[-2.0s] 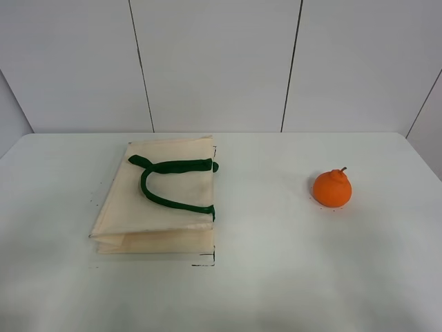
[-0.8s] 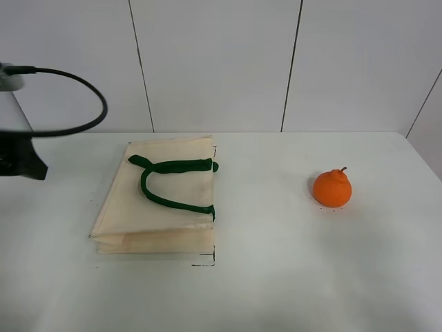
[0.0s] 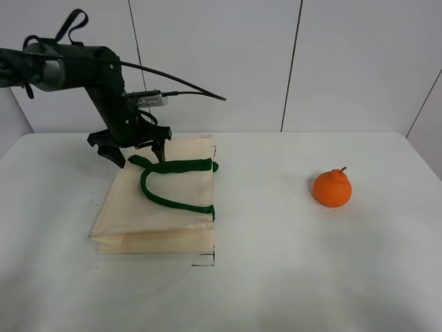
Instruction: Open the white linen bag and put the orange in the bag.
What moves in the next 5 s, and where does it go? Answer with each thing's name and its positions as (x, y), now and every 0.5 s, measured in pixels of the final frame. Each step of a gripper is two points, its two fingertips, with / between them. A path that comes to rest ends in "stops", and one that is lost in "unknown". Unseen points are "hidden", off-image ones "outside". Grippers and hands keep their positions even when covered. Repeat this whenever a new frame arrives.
white linen bag with green handles: (160, 196) (160, 196) (160, 197) (160, 194) (160, 191) (164, 182) (169, 177) (173, 175) stops
orange with stem: (332, 189) (332, 189) (332, 189) (332, 189) (332, 189) (332, 189) (332, 189) (332, 189) (331, 186) (308, 172) (232, 139)
left black gripper: (122, 167)/(162, 163) (130, 191)/(168, 190) (136, 199)/(165, 196) (140, 142)/(157, 141) (144, 85)/(149, 85) (139, 59)/(144, 59) (139, 51)/(143, 51) stops
right black gripper: outside outside outside outside outside outside outside (316, 175)/(356, 168) (317, 185)/(345, 178) (304, 170)/(316, 163) (230, 136)/(239, 130)

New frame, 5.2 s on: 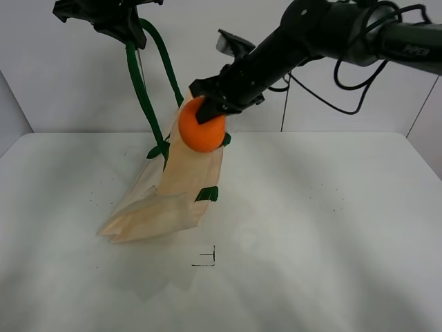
white linen bag with green handles: (173, 175) (173, 176) (174, 177) (174, 179) (175, 180) (175, 180) (175, 180) (175, 180) (175, 180) (177, 184) (176, 196)
orange with stem: (202, 126) (197, 151) (187, 166) (177, 181) (173, 186) (173, 186) (173, 186) (173, 186) (173, 186) (175, 187) hidden
left black gripper: (139, 48)/(144, 48) (139, 48)/(144, 48) (139, 49)/(144, 49) (139, 49)/(144, 49) (139, 49)/(144, 49) (139, 49)/(144, 49) (139, 49)/(144, 49) (139, 49)/(144, 49) (140, 50)/(145, 50) (146, 64)/(151, 65) (163, 140)/(178, 139)
right black gripper: (200, 123)/(209, 116) (195, 148)/(205, 141) (205, 148)/(226, 139) (215, 149)/(248, 138) (258, 142)/(295, 133) (317, 132)/(355, 129) (342, 151)/(389, 146) outside outside outside outside

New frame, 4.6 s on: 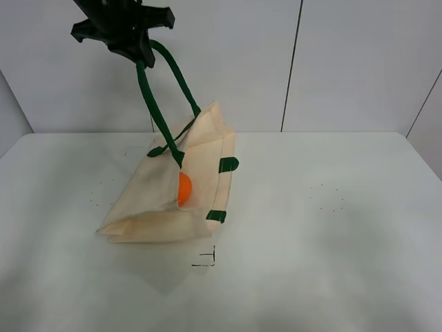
white linen bag with green handles: (177, 185) (176, 198) stops
left black gripper: (147, 67)/(152, 68) (166, 150)/(182, 149) (139, 148)/(166, 150) (96, 156)/(128, 156) (53, 164)/(90, 162) (9, 172)/(52, 168) outside outside outside outside outside

